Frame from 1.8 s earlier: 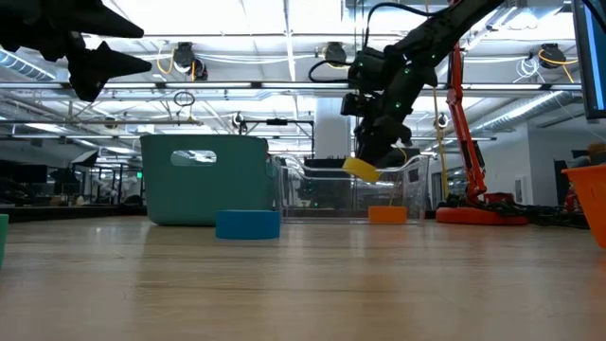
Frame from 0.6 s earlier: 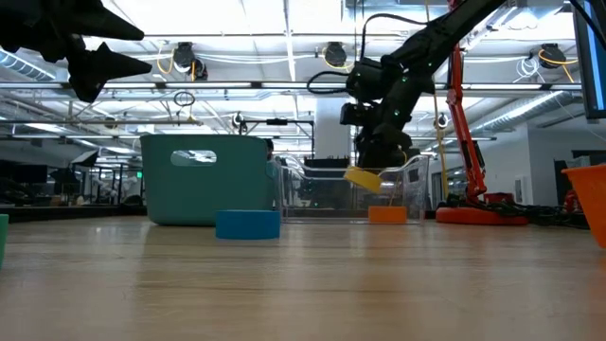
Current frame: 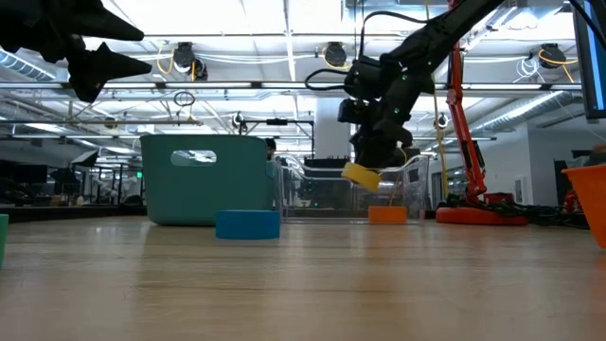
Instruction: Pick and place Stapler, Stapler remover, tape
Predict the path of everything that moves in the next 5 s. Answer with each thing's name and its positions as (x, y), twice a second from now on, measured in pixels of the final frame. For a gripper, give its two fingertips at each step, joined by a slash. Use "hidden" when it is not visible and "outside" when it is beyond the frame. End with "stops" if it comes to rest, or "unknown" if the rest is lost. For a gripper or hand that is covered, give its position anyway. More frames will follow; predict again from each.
yellow tape roll: (361, 176) (360, 174) (361, 182) (354, 200) (348, 212) stops
robot's left gripper: (151, 66)/(143, 35) (151, 66)/(143, 35) (151, 66)/(143, 35) (151, 66)/(143, 34) (155, 45)/(147, 9) (156, 36)/outside (119, 15)/outside (11, 40)/outside outside outside outside
robot's right gripper: (352, 180)/(351, 180) (351, 178)/(349, 179) (352, 179)/(350, 179) (360, 183)/(356, 183) (358, 137)/(356, 139) (386, 66)/(386, 67) (423, 43)/(423, 43) (442, 64)/(442, 64) (454, 51)/(454, 51) stops

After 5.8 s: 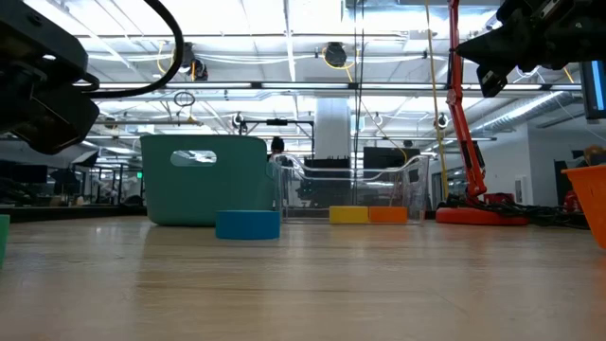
green tape roll: (3, 242) (7, 226) (163, 97) (296, 38) (321, 91) (324, 145) (313, 179) (315, 187) (316, 193) (317, 200) (317, 205)
robot's left gripper: outside outside (151, 126)/(159, 117) (295, 58)/(297, 53) (306, 93)/(309, 92) (323, 156)/(325, 156) (309, 175)/(310, 175) (310, 188)/(311, 189) (309, 197)/(310, 197) (312, 192)/(318, 196) (304, 132)/(313, 129)

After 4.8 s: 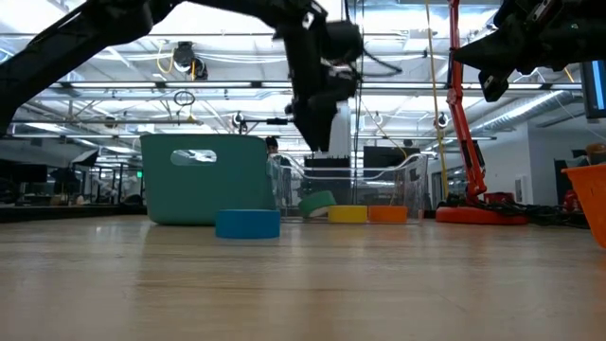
blue tape roll: (247, 224) (247, 224) (247, 224) (247, 224) (247, 224) (255, 224) (263, 224) (292, 174) (334, 108) (350, 132) (366, 155)
robot's left gripper: (315, 153)/(325, 155) (284, 116)/(291, 105) (271, 123)/(265, 123) (276, 164)/(255, 171) (271, 192)/(246, 199) (291, 205)/(272, 211) (280, 227)/(270, 230) (273, 199)/(269, 199) (357, 87)/(357, 86) (369, 91)/(371, 91) (368, 144)/(370, 144)

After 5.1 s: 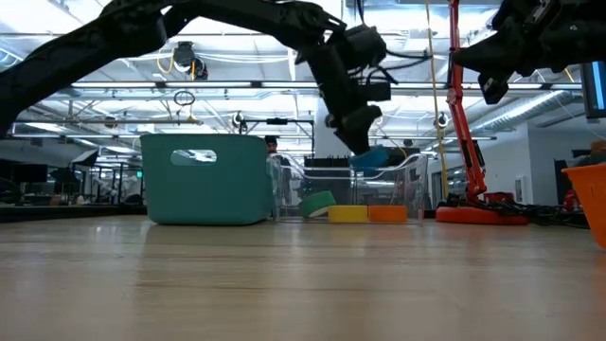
blue tape roll: (369, 160) (359, 187) (359, 195) stops
robot's left gripper: (366, 156)/(368, 156) (357, 184)/(358, 185) (355, 196)/(357, 197) (353, 195)/(359, 199) (348, 149)/(360, 150) (324, 74)/(338, 60) outside outside (257, 11)/outside (189, 22)/outside (134, 44)/(120, 12)

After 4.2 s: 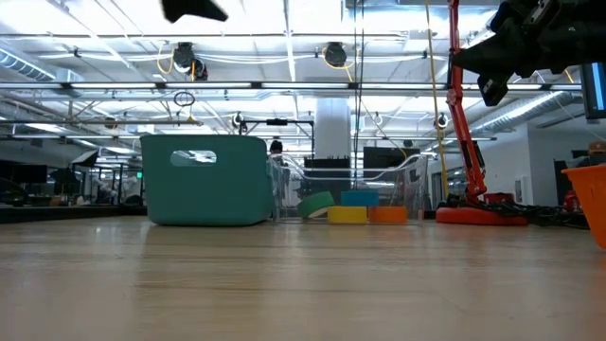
robot's left gripper: (231, 18)/outside (163, 31)/outside (121, 54)/(104, 23) (117, 66)/(105, 38) (118, 68)/(109, 41) (118, 68)/(109, 41) (123, 62)/(113, 33) (136, 75)/(121, 54) (142, 92)/(119, 69) (139, 103)/(112, 82) (140, 106)/(116, 80)
robot's right gripper: (450, 62)/(450, 62) (450, 61)/(450, 61) (449, 63)/(449, 63) (457, 52)/(457, 52) (463, 45)/(463, 45) (474, 45)/(474, 45) (474, 60)/(474, 60) (475, 59)/(474, 59) (475, 58)/(474, 59) (475, 74)/(474, 75) (475, 60)/(474, 61)

